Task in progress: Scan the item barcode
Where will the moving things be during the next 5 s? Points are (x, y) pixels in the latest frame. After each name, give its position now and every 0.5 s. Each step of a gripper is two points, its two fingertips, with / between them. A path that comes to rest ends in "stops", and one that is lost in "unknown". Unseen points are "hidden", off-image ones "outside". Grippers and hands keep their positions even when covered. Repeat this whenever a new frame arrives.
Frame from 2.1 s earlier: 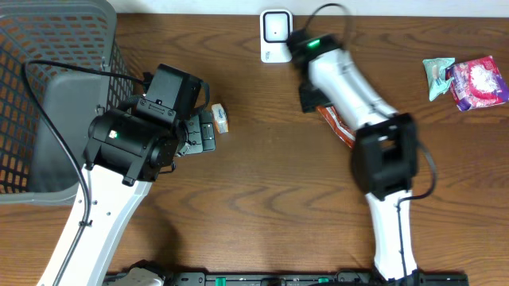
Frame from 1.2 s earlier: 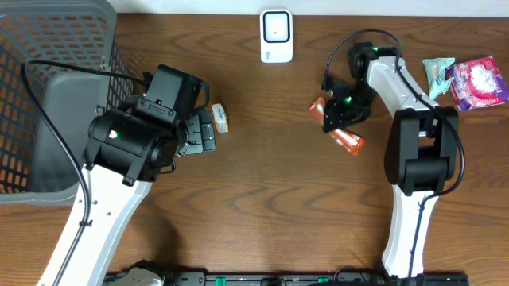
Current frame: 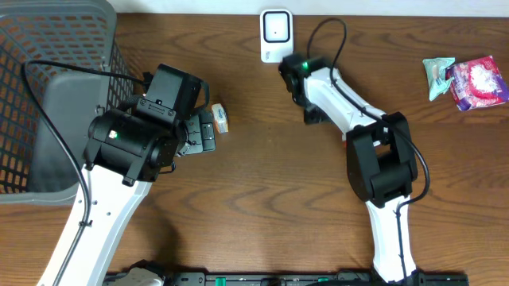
red-orange candy bar: (368, 140) (356, 129) (347, 120) (326, 89) (299, 51) (282, 37) (410, 63) (424, 98) stops
robot's right gripper: (325, 117)/(354, 114) (347, 91)/(379, 93) (343, 118)/(359, 121) (332, 116)/(332, 116) (295, 33)/(295, 33) (288, 35)/(288, 35) (415, 47)/(416, 47) (406, 58)/(441, 62) (272, 76)/(301, 77) (204, 95)/(240, 93) (208, 112)/(232, 110)

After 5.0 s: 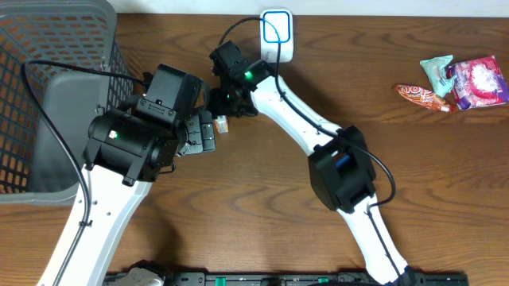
small orange and white box: (220, 118) (273, 122) (317, 126) (321, 126) (321, 126) (321, 126) (321, 126) (321, 126) (317, 123) (304, 115) (300, 120)
robot's right gripper: (208, 112)/(232, 110) (243, 123)/(244, 123) (313, 117)/(343, 113) (308, 129)/(344, 130) (326, 107)/(359, 123) (340, 104)/(375, 124) (320, 119)/(336, 141) (322, 122)/(330, 139) (321, 132)/(321, 132) (302, 115)/(302, 115) (299, 125)/(299, 125)

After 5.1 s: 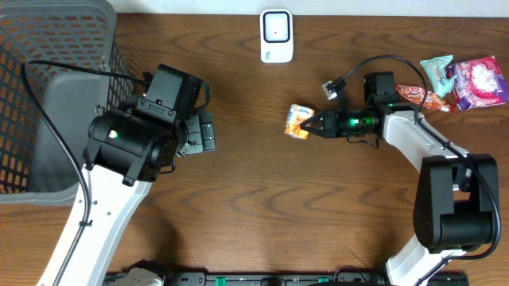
small orange and white box: (299, 122) hidden hidden hidden hidden hidden (455, 107) stops
robot's right gripper: (304, 125)/(304, 125) (327, 58)/(327, 58) (310, 28)/(310, 28) (288, 19)/(288, 19) (387, 48)/(387, 48) (440, 71)/(476, 75) (453, 57)/(499, 74) (435, 65)/(490, 85) (406, 163)/(461, 180) (410, 192)/(464, 207) (410, 192)/(463, 207)

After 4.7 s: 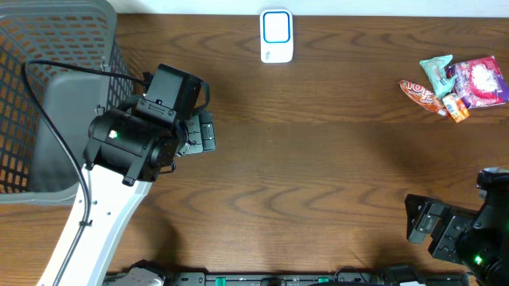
robot's right gripper: (410, 192)/(463, 207) (408, 193)/(461, 208) (404, 189)/(457, 201) (392, 193)/(444, 193) (366, 171)/(411, 168) (358, 163)/(401, 156) (356, 165)/(398, 159) (361, 164)/(404, 159) stops

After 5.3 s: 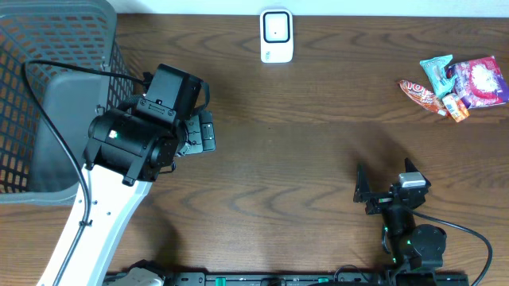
robot's left gripper: (153, 132)/(202, 128) (153, 136)/(200, 131) (147, 153)/(189, 151) (135, 177)/(179, 179) (145, 169)/(187, 176) (147, 154)/(190, 164) (141, 156)/(183, 160) (140, 160)/(182, 164) (132, 162)/(175, 163) stops

